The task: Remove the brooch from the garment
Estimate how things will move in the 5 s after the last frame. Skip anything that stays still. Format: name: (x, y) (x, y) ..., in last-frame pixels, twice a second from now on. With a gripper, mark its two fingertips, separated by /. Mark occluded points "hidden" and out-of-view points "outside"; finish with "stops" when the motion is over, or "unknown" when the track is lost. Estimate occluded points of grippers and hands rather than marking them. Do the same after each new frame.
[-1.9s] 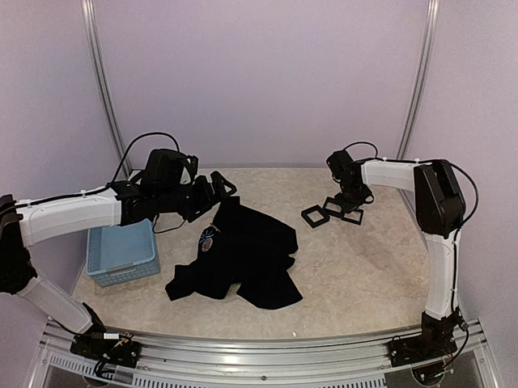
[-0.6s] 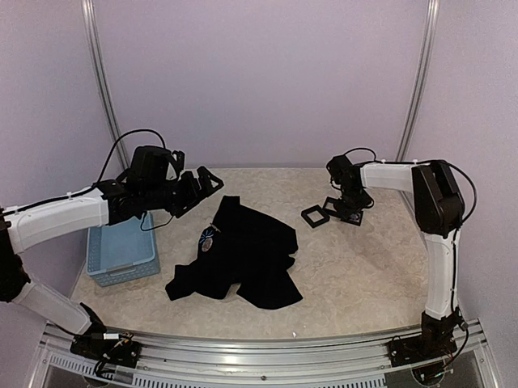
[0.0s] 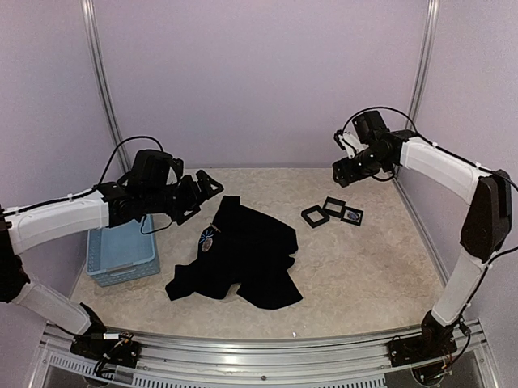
round orange brooch with white back: (215, 228) (215, 228) (215, 228) (216, 228) (218, 229) (230, 225) (251, 211) (252, 207) stops
round pink patterned brooch: (207, 244) (207, 244) (207, 244) (207, 244) (208, 244) (218, 241) (236, 229) (238, 224) stops
robot's left gripper: (199, 208)/(222, 188) (196, 237)/(212, 217) (198, 239)/(208, 227) (205, 231)/(211, 224) (208, 233)/(211, 229) (227, 224)/(227, 224) (243, 205)/(243, 205) (245, 197)/(245, 197) stops
robot's right gripper: (334, 179)/(354, 171) (304, 185)/(321, 178) (303, 185)/(321, 178) (302, 187)/(320, 180) (302, 185)/(319, 179) (299, 182)/(316, 176) (275, 177)/(290, 175) (256, 195)/(268, 194) (245, 201)/(256, 200) (242, 198)/(255, 196) (245, 202)/(256, 199)

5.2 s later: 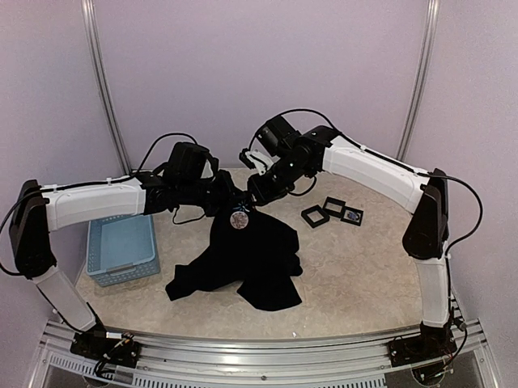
black garment: (245, 254) (245, 254) (245, 255) (245, 255) (248, 252) (253, 246) (256, 242) (256, 250) stops
round orange brooch with white back: (253, 203) (252, 204) (251, 204) (254, 204) (267, 198) (273, 183) (273, 172) (284, 208) (280, 238) stops
round pink patterned brooch: (239, 220) (238, 221) (238, 222) (238, 221) (247, 216) (255, 207) (260, 199) (269, 231) (273, 253) stops
robot's left gripper: (245, 197)/(245, 196) (245, 199)/(245, 199) (243, 199)/(243, 198) (243, 199)/(243, 199) (234, 206)/(243, 197) (226, 190)/(244, 173) (232, 182)/(251, 167) (224, 201)/(245, 188) (220, 212)/(241, 202) (268, 195)/(289, 201) (280, 234)/(293, 245)
robot's right gripper: (248, 204)/(258, 200) (250, 205)/(255, 203) (250, 203)/(255, 201) (254, 200)/(255, 199) (264, 197)/(265, 197) (275, 181)/(275, 181) (276, 168)/(277, 167) (283, 212)/(283, 212) (275, 235)/(282, 226) (312, 197)/(326, 193) (309, 194)/(323, 192)

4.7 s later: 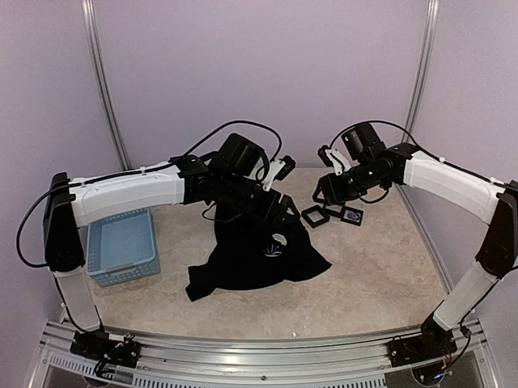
black garment: (256, 251) (256, 251) (256, 251) (256, 251) (256, 251) (255, 245) (255, 241) (258, 240) (259, 242) (260, 246) (261, 251)
round orange brooch with white back: (279, 239) (279, 239) (280, 241) (282, 239) (267, 209) (264, 184) (265, 169) (269, 170) (273, 173) (278, 186) (281, 201)
round pink patterned brooch: (273, 255) (273, 255) (273, 255) (274, 255) (264, 238) (263, 215) (265, 201) (268, 202) (273, 203) (280, 214) (283, 228)
robot's left gripper: (281, 210)/(299, 219) (275, 236)/(287, 246) (275, 236)/(282, 244) (279, 241)/(279, 241) (262, 213)/(262, 213) (253, 180)/(253, 180) (260, 172)/(260, 172) (263, 174)/(263, 174) (253, 181)/(266, 175) (257, 184)/(269, 181) (269, 206)/(277, 205)
robot's right gripper: (314, 198)/(328, 196) (309, 193)/(322, 192) (308, 195)/(321, 193) (308, 195)/(321, 194) (308, 169)/(318, 171) (294, 167)/(297, 170) (281, 171)/(281, 174) (274, 174)/(274, 174) (279, 169)/(279, 169) (288, 202)/(288, 201) (288, 205)/(288, 204)

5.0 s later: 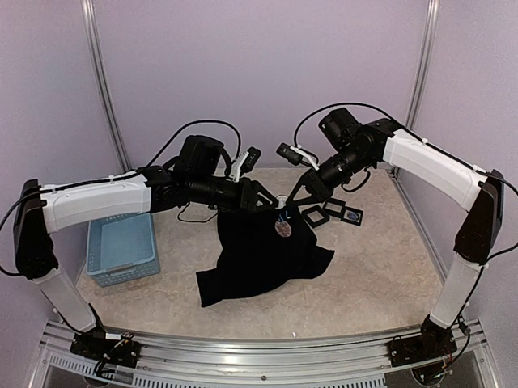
round orange brooch with white back: (281, 202) (281, 202) (282, 202) (271, 191) (270, 187) stops
round pink patterned brooch: (283, 229) (283, 229) (283, 231) (274, 221) (274, 218) stops
robot's left gripper: (270, 205)/(278, 204) (276, 207)/(279, 206) (279, 209)/(279, 208) (267, 197)/(267, 196) (267, 192)/(268, 192) (268, 192)/(268, 192) (269, 193)/(269, 193) (269, 193)/(269, 193) (268, 194)/(268, 194) (267, 191)/(268, 190) (268, 189)/(269, 189)
robot's right gripper: (288, 205)/(288, 204) (287, 204)/(287, 204) (283, 200)/(286, 197) (281, 190)/(285, 188) (279, 185)/(281, 184) (278, 188)/(278, 189) (278, 190)/(278, 190) (276, 191)/(276, 191) (275, 192)/(276, 193) (275, 191)/(274, 192) (274, 188)/(273, 188)

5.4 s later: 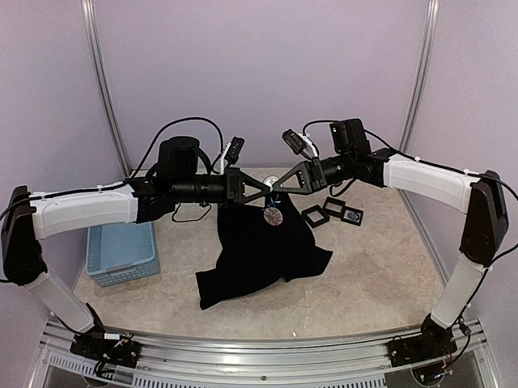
round orange brooch with white back: (271, 184) (271, 192) (270, 198) (273, 195) (273, 196) (275, 197) stops
round pink patterned brooch: (273, 216) (273, 222) (272, 228) (274, 226) (274, 226) (275, 227) (276, 227) stops
robot's left gripper: (269, 191)/(269, 190) (269, 198)/(269, 198) (269, 205)/(269, 204) (270, 200)/(270, 200) (269, 201)/(270, 201) (271, 201)/(271, 201) (274, 200)/(274, 200) (274, 201)/(275, 201) (272, 206)/(284, 199) (278, 209)/(280, 208) (277, 210)/(277, 210)
robot's right gripper: (274, 189)/(274, 189) (273, 197)/(273, 197) (272, 204)/(272, 204) (272, 197)/(274, 199) (291, 174)/(293, 176) (290, 190)/(291, 190) (285, 191)/(285, 192) (283, 196)/(283, 196) (281, 190)/(281, 191) (282, 187)/(282, 187) (283, 192)/(284, 191)

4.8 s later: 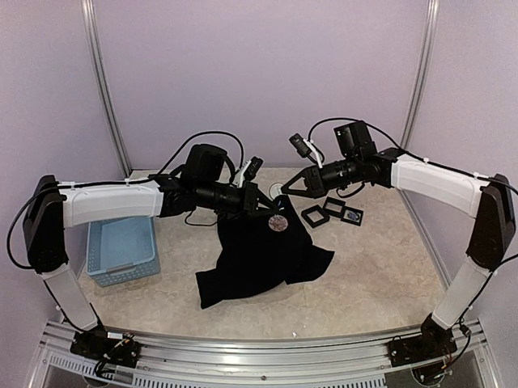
round orange brooch with white back: (277, 192) (278, 198) (285, 202) (288, 194) (285, 177) (283, 171) (282, 176) (283, 177) (275, 181) (278, 181) (283, 181)
round pink patterned brooch: (278, 223) (276, 222) (268, 225) (259, 232) (251, 241) (247, 246) stops
robot's left gripper: (277, 211)/(278, 210) (275, 208)/(276, 208) (268, 206)/(269, 206) (246, 222)/(254, 219) (229, 193)/(252, 186) (263, 186)/(275, 181) (269, 183)/(275, 180) (277, 182)/(278, 182) (272, 191)/(272, 191) (271, 181)/(271, 181) (278, 184)/(278, 184)
robot's right gripper: (283, 190)/(283, 190) (284, 198)/(284, 197) (288, 201)/(289, 200) (300, 193)/(300, 192) (293, 173)/(294, 173) (287, 172)/(287, 172) (287, 174)/(287, 174) (288, 178)/(288, 178) (285, 169)/(287, 169) (295, 182)/(297, 179) (291, 194)/(291, 188)

